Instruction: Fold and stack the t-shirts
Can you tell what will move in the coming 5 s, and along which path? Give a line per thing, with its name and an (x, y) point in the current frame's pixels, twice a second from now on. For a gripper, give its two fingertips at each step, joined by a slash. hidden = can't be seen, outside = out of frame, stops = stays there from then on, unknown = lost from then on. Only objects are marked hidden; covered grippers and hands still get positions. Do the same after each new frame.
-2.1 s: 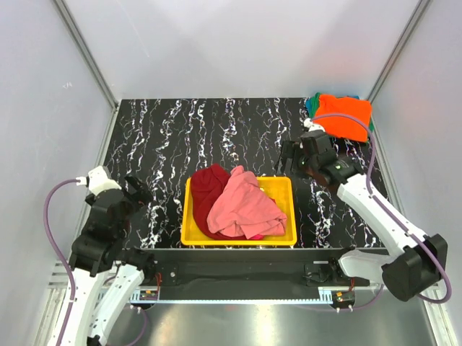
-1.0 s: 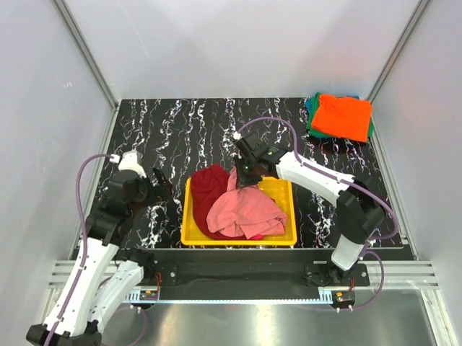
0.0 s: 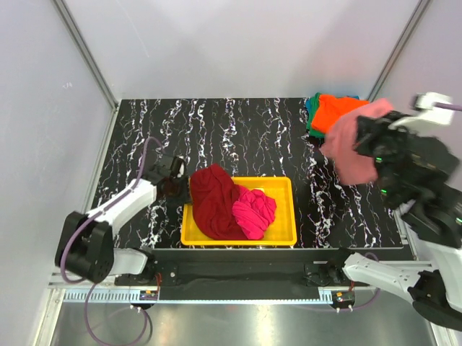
salmon pink t-shirt: (355, 143) (327, 182) (304, 190) (271, 188) (236, 170) (236, 184) (238, 196) (238, 196) (240, 196) (252, 192) (266, 185)
yellow plastic bin: (239, 211) (212, 183) (174, 157) (145, 140) (137, 138) stops
dark red t-shirt: (215, 203) (189, 181) (156, 158) (129, 146) (125, 145) stops
magenta t-shirt: (254, 213) (225, 179) (185, 145) (152, 124) (145, 122) stops
robot's left gripper: (186, 204)/(191, 203) (154, 187)/(155, 186) (115, 150)/(116, 148) (119, 174)/(119, 172) (101, 158)/(100, 138) (134, 170)/(146, 151) (149, 193)/(165, 180) (152, 196)/(169, 185) (154, 197)/(171, 186) (155, 196)/(173, 186) (158, 196)/(175, 186)
robot's right gripper: (359, 115)/(359, 115) (350, 123)/(350, 123) (301, 130)/(301, 130) (254, 129)/(254, 129) (242, 100)/(242, 100) (300, 167)/(323, 178) (260, 193)/(278, 199) (258, 206)/(269, 207) (270, 204)/(270, 204) (324, 171)/(324, 171) (321, 153)/(340, 160)

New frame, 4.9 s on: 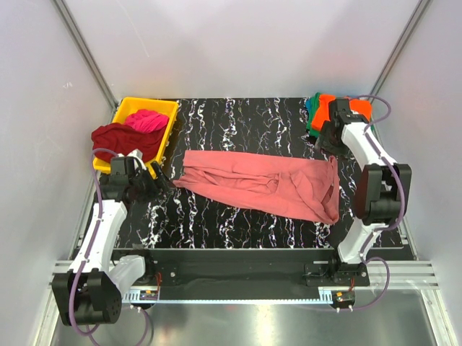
salmon pink t-shirt: (266, 185) (266, 185) (266, 185) (265, 185) (264, 185) (264, 185) (264, 184) (262, 179) (266, 174) (271, 189) (242, 199)
robot's left gripper: (158, 196)/(175, 186) (159, 195)/(176, 185) (159, 195)/(176, 185) (159, 195)/(176, 185) (158, 194)/(173, 184) (169, 189)/(181, 179) (175, 182)/(176, 181) (163, 160)/(163, 160) (133, 132)/(134, 132) (106, 118)/(106, 118) (151, 120)/(151, 120)
robot's right gripper: (321, 152)/(340, 159) (284, 167)/(301, 171) (285, 179)/(298, 180) (295, 179)/(295, 179) (285, 213)/(285, 213) (311, 214)/(311, 214) (310, 214)/(310, 214) (325, 183)/(325, 183) (381, 145)/(381, 145) outside (300, 78)/(300, 78)

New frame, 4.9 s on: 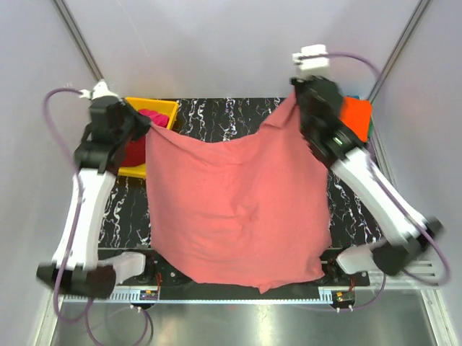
salmon pink t-shirt: (241, 203) (248, 166) stops
yellow plastic bin: (136, 138) (136, 138) (136, 138) (135, 138) (122, 135) stops
dark red t-shirt: (126, 144) (126, 144) (126, 144) (125, 143) (114, 143) stops
magenta t-shirt: (146, 121) (146, 121) (146, 121) (145, 121) (130, 119) stops
robot's left gripper: (147, 118)/(147, 118) (154, 121)/(167, 111) (156, 139)/(170, 131) (165, 147)/(178, 140) (144, 127)/(157, 119) (153, 172)/(167, 164) (162, 214)/(175, 206) (166, 210)/(178, 201) (167, 215)/(178, 206) (167, 217)/(176, 209) (174, 214)/(181, 208)
robot's right gripper: (310, 74)/(310, 74) (279, 96)/(299, 90) (292, 111)/(317, 111) (287, 160)/(311, 162) (289, 163)/(313, 167) (308, 183)/(327, 200) (319, 210)/(331, 232) (308, 220)/(320, 237) (313, 227)/(314, 227) (314, 220)/(314, 220) (314, 219)/(314, 219)

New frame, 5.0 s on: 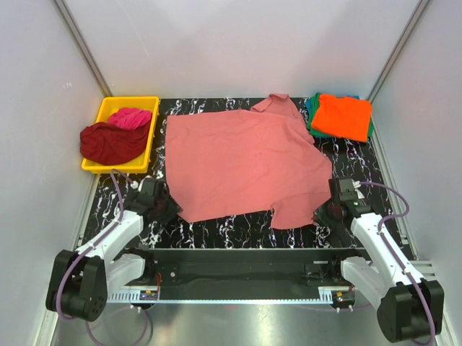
salmon pink t-shirt: (248, 164) (246, 167) (243, 163) (242, 150) (243, 147) (243, 147) (243, 147) (242, 147) (241, 143) (240, 163) (242, 178)
robot's left gripper: (174, 215)/(181, 209) (183, 210)/(183, 210) (175, 204)/(175, 204) (166, 184)/(166, 184) (156, 178)/(171, 166) (156, 199)/(171, 186) (157, 194)/(170, 180) (159, 191)/(171, 178) (162, 176)/(162, 176) (152, 195)/(152, 195) (151, 221)/(158, 205)
robot's right gripper: (314, 219)/(314, 219) (314, 217)/(314, 217) (318, 206)/(318, 206) (312, 157)/(312, 157) (296, 130)/(317, 139) (306, 166)/(324, 177) (310, 168)/(325, 179) (311, 172)/(324, 183) (318, 172)/(318, 172) (323, 193)/(323, 193) (318, 199)/(328, 218)

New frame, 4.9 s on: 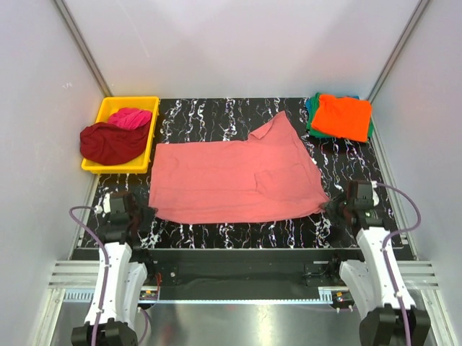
robot's left gripper: (152, 216)/(156, 208) (131, 185)/(150, 168) (131, 196)/(153, 182) (130, 195)/(152, 181) (130, 195)/(152, 181) (131, 195)/(153, 182) (147, 172)/(168, 160) (159, 139)/(175, 130) (162, 143)/(176, 136) (166, 142)/(173, 137) (170, 140)/(170, 140)
robot's right gripper: (320, 205)/(325, 213) (318, 161)/(333, 180) (289, 100)/(305, 111) (277, 113)/(293, 120) (272, 114)/(281, 118) (274, 118)/(274, 118) (298, 118)/(298, 118) (307, 119)/(307, 119) (302, 118)/(302, 118) (299, 120)/(299, 120) (298, 116)/(298, 116)

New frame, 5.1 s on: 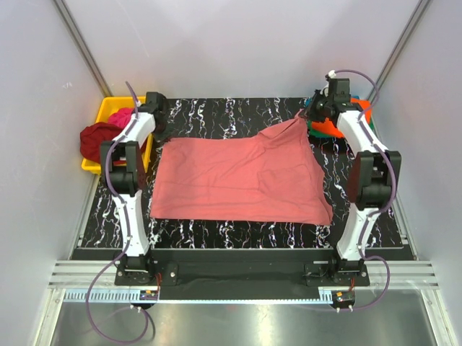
salmon pink t-shirt: (244, 177) (240, 179) (241, 190) (242, 191) (242, 188) (243, 174) (240, 179) (243, 177) (243, 173) stops
robot's left gripper: (167, 140)/(167, 140) (160, 140)/(160, 140) (145, 168)/(157, 160) (143, 185)/(163, 171) (166, 198)/(175, 193) (179, 199)/(179, 199) (226, 227)/(226, 227) (248, 233)/(262, 226) (231, 230)/(249, 224) (198, 219)/(218, 214) (189, 221)/(207, 216)
robot's right gripper: (300, 115)/(300, 115) (302, 131)/(302, 131) (308, 166)/(316, 173) (302, 175)/(318, 190) (301, 181)/(301, 181) (291, 151)/(291, 151) (252, 129)/(252, 129) (239, 120)/(239, 120) (233, 104)/(239, 106) (245, 81)/(265, 85) (274, 186)/(293, 196)

